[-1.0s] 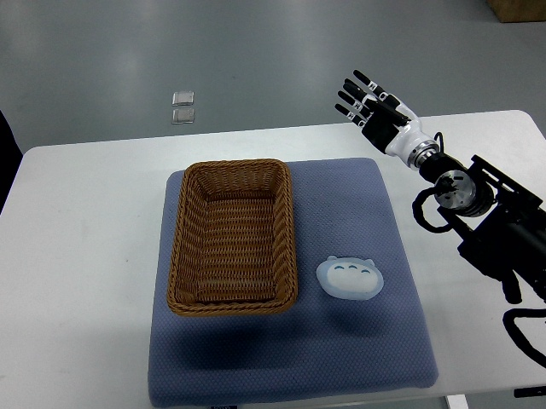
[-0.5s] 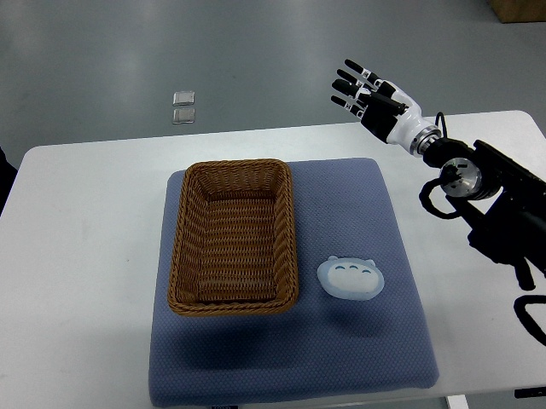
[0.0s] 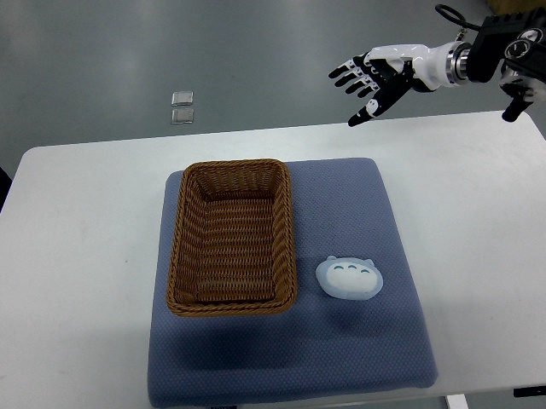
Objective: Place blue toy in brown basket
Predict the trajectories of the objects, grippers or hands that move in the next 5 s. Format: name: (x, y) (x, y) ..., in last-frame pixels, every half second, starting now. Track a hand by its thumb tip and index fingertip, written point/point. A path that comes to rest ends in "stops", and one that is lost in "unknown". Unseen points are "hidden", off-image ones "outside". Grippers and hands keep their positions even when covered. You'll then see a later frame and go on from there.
light blue plush toy: (350, 279) (350, 279) (350, 279) (350, 279) (350, 279) (350, 279) (353, 285) (333, 232) (272, 183) (227, 205) (238, 220)
black and white robot hand: (351, 124)/(330, 76) (369, 210)/(319, 175) (368, 237)/(325, 198) (367, 265)/(331, 222) (362, 286)/(329, 243) (363, 301)/(329, 258) (361, 295)/(340, 265) (340, 238)/(322, 213) (280, 190)/(262, 163) (233, 211)/(215, 186) (246, 229)/(226, 203)

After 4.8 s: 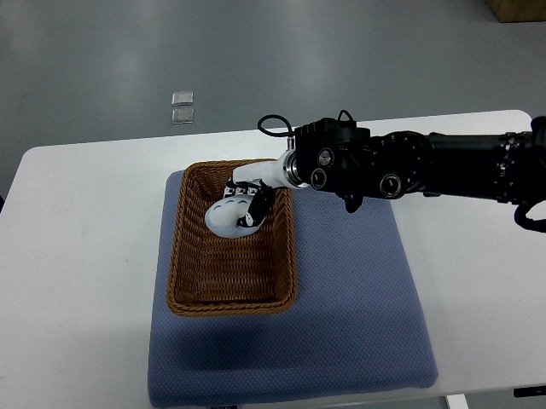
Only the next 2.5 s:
light blue plush toy: (235, 216) (243, 225) stops
black and white robot hand: (241, 222)/(224, 199) (255, 239)/(229, 209) (243, 228)/(214, 189) (270, 102)/(261, 55) (330, 99)/(307, 80) (378, 96)/(344, 101)

